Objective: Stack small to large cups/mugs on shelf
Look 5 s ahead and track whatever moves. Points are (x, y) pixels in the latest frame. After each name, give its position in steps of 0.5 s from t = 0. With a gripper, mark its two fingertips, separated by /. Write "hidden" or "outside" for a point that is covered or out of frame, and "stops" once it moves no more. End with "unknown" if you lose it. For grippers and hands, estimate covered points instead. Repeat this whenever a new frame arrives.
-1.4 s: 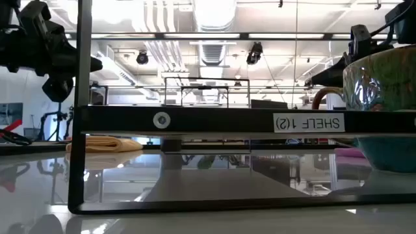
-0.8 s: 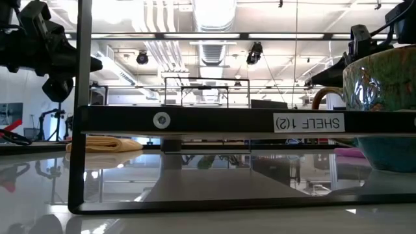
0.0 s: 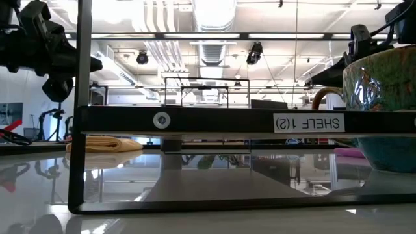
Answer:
robot's left gripper: (101, 62)/(100, 61) (101, 62)/(101, 61) (101, 62)/(101, 61) (101, 62)/(101, 61) (101, 61)/(101, 60) (103, 24)/(103, 22) (99, 2)/(98, 1) (46, 17)/(45, 15) outside outside outside
robot's right gripper: (311, 80)/(311, 80) outside (328, 3)/(328, 3) outside (301, 20)/(307, 27) (298, 21)/(307, 30) (294, 27)/(303, 35) (289, 34)/(299, 42) (285, 38)/(295, 45) (281, 39)/(290, 46) (281, 39)/(290, 46)

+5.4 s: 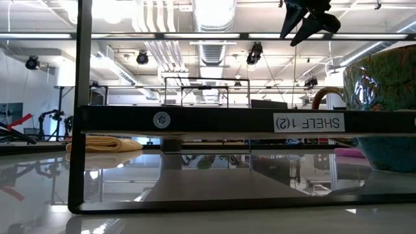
purple mug: hidden (4, 114) (6, 115) (7, 115) (12, 103) (49, 50) (145, 35) (204, 26) (227, 39) (236, 45) (250, 45)
robot's left gripper: outside outside outside outside outside (2, 25)/outside (123, 16)/(120, 11) outside (184, 12)/(185, 5) (191, 10)/(192, 0) (197, 10)/outside
robot's right gripper: (281, 39)/(290, 46) (281, 39)/(290, 46) (281, 39)/(290, 46) (281, 39)/(290, 46) (282, 39)/(290, 46) (282, 39)/(290, 46) (291, 26)/(298, 37) outside/(333, 11) outside/(354, 0) outside outside

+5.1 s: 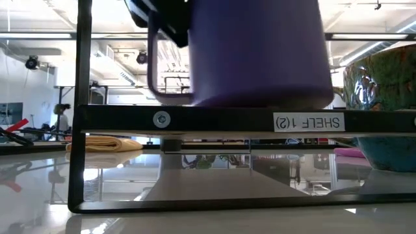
purple mug: (253, 45) (242, 45) (244, 45) stops
robot's left gripper: (193, 17)/(193, 6) (189, 24)/(189, 8) outside outside (240, 33)/(239, 27) (280, 49)/(277, 43) (309, 53)/(306, 48) (321, 68)/(319, 64) (327, 78)/(325, 74) (330, 88)/(329, 87) (316, 82)/(316, 82)
robot's right gripper: outside outside outside outside outside/(344, 7) (332, 12)/(344, 24) (329, 17)/(342, 28) (322, 1)/(332, 13) outside/(334, 8) stops

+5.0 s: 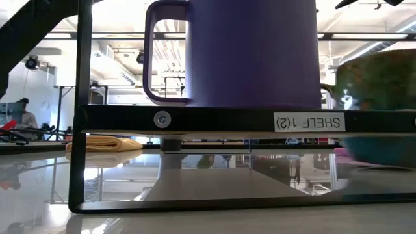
green glazed ceramic mug: (379, 106) (315, 79) hidden hidden (223, 73) (228, 75) (223, 77) (219, 75) (219, 76) stops
robot's left gripper: (316, 82)/(316, 82) (267, 46)/(268, 45) (209, 60)/(209, 59) (192, 55)/(193, 54) (176, 57)/(178, 55) (182, 58)/(184, 57) (174, 57)/(175, 56) (169, 61)/(172, 58) (170, 59)/(171, 57) (166, 62)/(168, 61) (170, 66)/(171, 66)
robot's right gripper: outside/(335, 9) outside/(337, 11) (327, 1)/(337, 12) (330, 4)/(340, 14) (329, 7)/(340, 17) (332, 8)/(343, 18) (335, 11)/(346, 21) stops

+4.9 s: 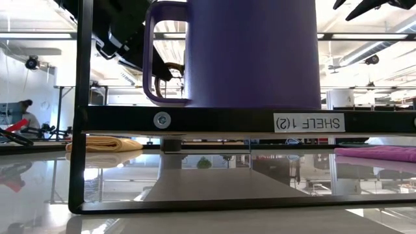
robot's left gripper: (170, 66)/(171, 65) (168, 68)/(170, 67) (170, 62)/(172, 61) (167, 53)/(169, 50) (165, 59)/(166, 57) (163, 62)/(167, 55) (161, 62)/(164, 54) (169, 55)/(173, 45) (179, 50)/(184, 41) (184, 51)/(190, 42) (186, 5)/outside

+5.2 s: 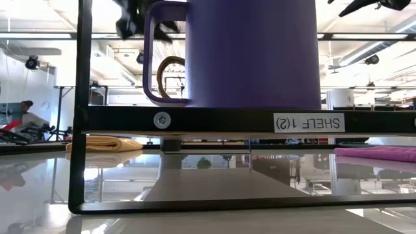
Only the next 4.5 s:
dark gray tumbler: (171, 128) (171, 128) (171, 128) (170, 128) (170, 128) (167, 124) (149, 86) (160, 58) (195, 44) hidden
robot's left gripper: (174, 30)/(181, 20) (160, 59)/(167, 55) (156, 85)/(164, 84) (158, 100)/(165, 98) (158, 108)/(164, 107) (162, 107)/(162, 107) (145, 70)/(145, 70) (148, 32)/(148, 32) (198, 44)/(198, 44) (202, 69)/(202, 69)
robot's right gripper: (330, 6)/(339, 17) (327, 2)/(336, 14) (324, 2)/(334, 14) (321, 6)/(331, 17) (321, 6)/(331, 17) (322, 7)/(332, 18) stops

